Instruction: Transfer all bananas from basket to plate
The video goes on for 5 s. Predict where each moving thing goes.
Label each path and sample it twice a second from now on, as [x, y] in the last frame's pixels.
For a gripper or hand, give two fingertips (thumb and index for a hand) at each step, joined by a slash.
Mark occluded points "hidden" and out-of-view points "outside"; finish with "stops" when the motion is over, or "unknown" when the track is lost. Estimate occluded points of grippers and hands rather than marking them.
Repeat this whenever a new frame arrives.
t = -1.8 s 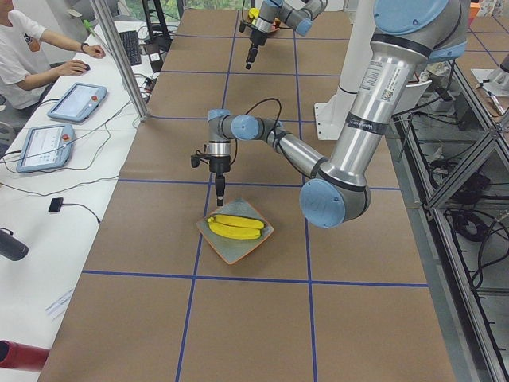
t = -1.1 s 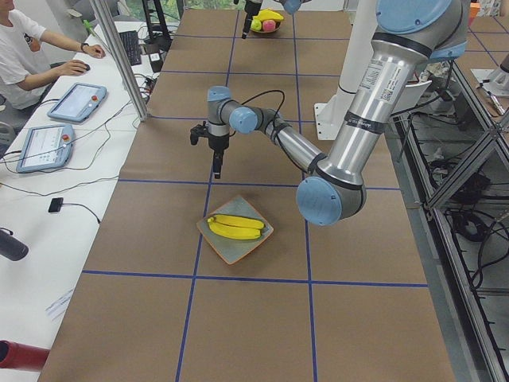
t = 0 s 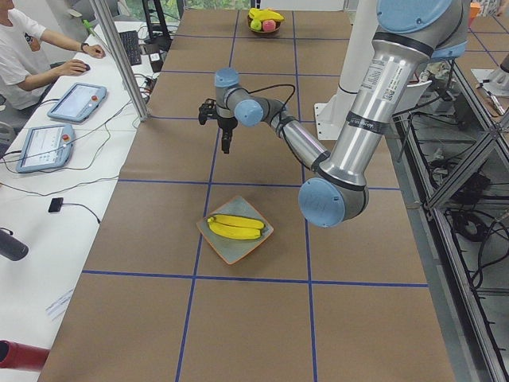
yellow banana: [268, 15] [268, 15] [268, 15] [268, 15] [268, 15] [267, 15] [264, 13] [260, 10] [255, 7] [250, 6] [245, 19]
hand on the right: [97, 56]/[103, 56] [97, 56]/[103, 56] [94, 57]/[100, 57] [85, 58]/[91, 57] [75, 59]/[81, 57] [68, 60]/[73, 57] [69, 59]/[75, 56] [70, 58]/[76, 55] outside outside outside
robot's left gripper: [227, 153]/[230, 137] [226, 150]/[230, 134] [226, 150]/[229, 133] [225, 150]/[229, 133] [226, 151]/[229, 135] [226, 153]/[229, 136] [227, 153]/[230, 136] [227, 154]/[230, 137] [228, 154]/[231, 137] [227, 148]/[231, 131] [234, 129]/[239, 112]
robot's right gripper: [258, 9]/[259, 2] [260, 11]/[262, 6] [263, 14]/[265, 9] [264, 14]/[265, 10] [264, 14]/[265, 11] [264, 15]/[266, 11] [261, 13]/[262, 11] [258, 9]/[259, 7] [254, 3]/[254, 1] [247, 4]/[247, 3] [240, 13]/[240, 11]

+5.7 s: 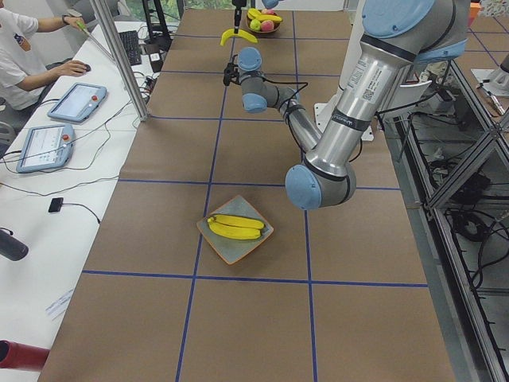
yellow banana: [239, 35] [241, 55] [244, 65] [247, 69] [250, 73] [251, 75] [251, 75] [249, 79] [242, 94] [225, 129] [220, 163]
hand on the right: [80, 24]/[84, 27] [55, 23]/[61, 25] [41, 20]/[47, 21] [34, 15]/[40, 17] [28, 10]/[34, 13] [25, 10]/[32, 13] [27, 15]/[34, 18] outside outside outside outside
robot's left gripper: [249, 104]/[254, 86] [254, 92]/[260, 73] [254, 87]/[261, 69] [257, 85]/[265, 67] [261, 84]/[269, 67] [262, 84]/[270, 68] [264, 82]/[269, 71] [265, 81]/[268, 74] [255, 101]/[258, 94] [237, 137]/[239, 130] [234, 174]/[237, 169]
robot's right gripper: [236, 33]/[236, 32] [240, 55]/[241, 53] [248, 67]/[249, 66] [252, 71]/[253, 70] [252, 72]/[253, 71] [251, 71]/[253, 70] [251, 71]/[253, 70] [248, 67]/[251, 66] [245, 59]/[249, 58] stops

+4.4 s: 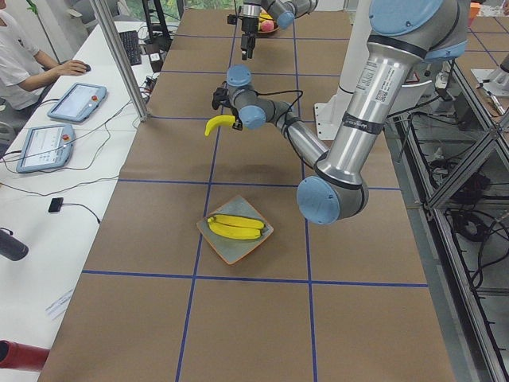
yellow banana: [227, 122] [220, 157] [226, 177] [233, 194] [237, 204] [238, 208] [237, 209] [239, 211] stops
robot's left gripper: [240, 130]/[242, 123] [233, 166]/[236, 161] [239, 196]/[243, 192] [248, 203]/[253, 201] [252, 214]/[257, 211] [252, 216]/[257, 213] [251, 216]/[256, 213] [251, 217]/[256, 215] [245, 207]/[257, 201] [246, 179]/[257, 171] [248, 167]/[257, 156]
robot's right gripper: [244, 60]/[249, 58] [243, 61]/[248, 59] [242, 62]/[248, 60] [243, 63]/[248, 60] [243, 63]/[248, 61] [243, 64]/[248, 61] [243, 64]/[248, 61] [243, 64]/[248, 61] [243, 63]/[248, 61] [241, 54]/[247, 52] [239, 34]/[243, 29]

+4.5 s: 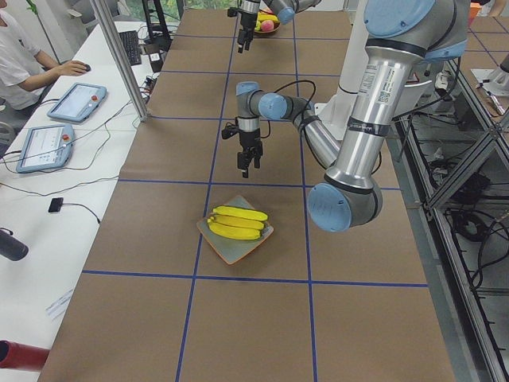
yellow banana: [268, 18] [268, 18] [268, 18] [268, 18] [268, 18] [268, 18] [268, 18] [267, 18] [265, 16] [263, 15] [259, 11]
hand on the left: [80, 65]/[90, 68] [79, 65]/[88, 68] [79, 65]/[87, 67] [78, 65]/[86, 67] [80, 65]/[89, 68] [73, 62]/[81, 64] [64, 59]/[70, 57] [55, 57]/[61, 56] [48, 58]/[54, 59] [41, 60]/[47, 62] [38, 60]/[43, 63]
hand on the right: outside outside outside outside outside outside outside [58, 58]/[64, 59] [51, 61]/[55, 66] [43, 65]/[46, 73] [40, 66]/[43, 75]
robot's left gripper: [246, 178]/[257, 169] [248, 167]/[258, 156] [241, 160]/[250, 146] [224, 156]/[231, 138] [221, 157]/[228, 138] [222, 156]/[229, 138] [222, 156]/[229, 137] [222, 156]/[229, 137] [222, 155]/[229, 136] [223, 154]/[230, 135] [223, 151]/[229, 132]
robot's right gripper: [240, 52]/[246, 50] [240, 32]/[244, 27] [254, 14]/[255, 7] [268, 13]/[267, 5] [273, 17]/[273, 10] [274, 19]/[274, 12] [275, 20]/[274, 13] [275, 22]/[274, 15] [276, 23]/[275, 17] [277, 23]/[275, 20] [271, 17]/[270, 14]

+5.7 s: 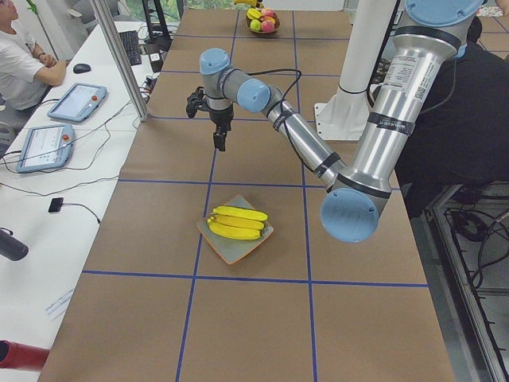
yellow banana: [247, 1] [237, 16] [227, 31] [220, 45] [230, 59] [238, 67] [244, 68] [250, 68] [251, 68] [250, 70] [248, 74]
robot's left gripper: [222, 151]/[228, 132] [215, 146]/[220, 127] [207, 137]/[209, 117] [210, 121]/[211, 101] [216, 105]/[216, 85] [224, 95]/[223, 74] [230, 87]/[230, 66] [236, 81]/[234, 60] [240, 79]/[238, 58] [242, 74]/[240, 59] [243, 73]/[241, 63]
robot's right gripper: [257, 7]/[256, 5] [238, 10]/[239, 9] [222, 27]/[224, 27] [229, 51]/[230, 51] [240, 69]/[240, 70] [248, 72]/[249, 75] [256, 74]/[256, 78] [257, 70]/[257, 74] [258, 68]/[257, 73] [258, 68]/[258, 73] [259, 62]/[258, 71]

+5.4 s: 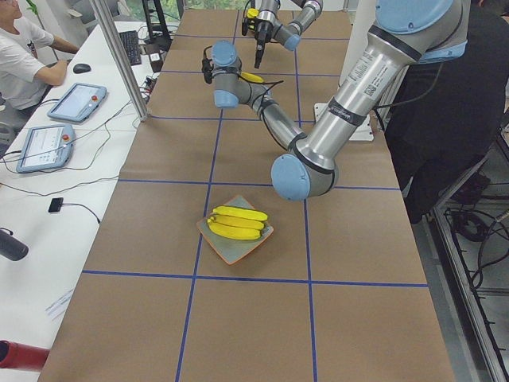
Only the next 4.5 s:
yellow banana: [246, 77] [229, 120] [213, 162] [197, 204] [213, 222] [230, 234] [234, 241] [237, 248] [238, 244] [239, 240]
robot's left gripper: [235, 86]/[234, 76] [218, 130]/[219, 120] [198, 175]/[201, 165] [190, 212]/[195, 204] [209, 230]/[213, 225] [227, 238]/[231, 234] [231, 243]/[235, 239] [230, 244]/[235, 240] [224, 235]/[234, 226] [227, 211]/[237, 200]
robot's right gripper: [257, 56]/[255, 67] [246, 58]/[246, 67] [235, 61]/[237, 66] [231, 62]/[234, 65] [231, 65]/[234, 67] stops

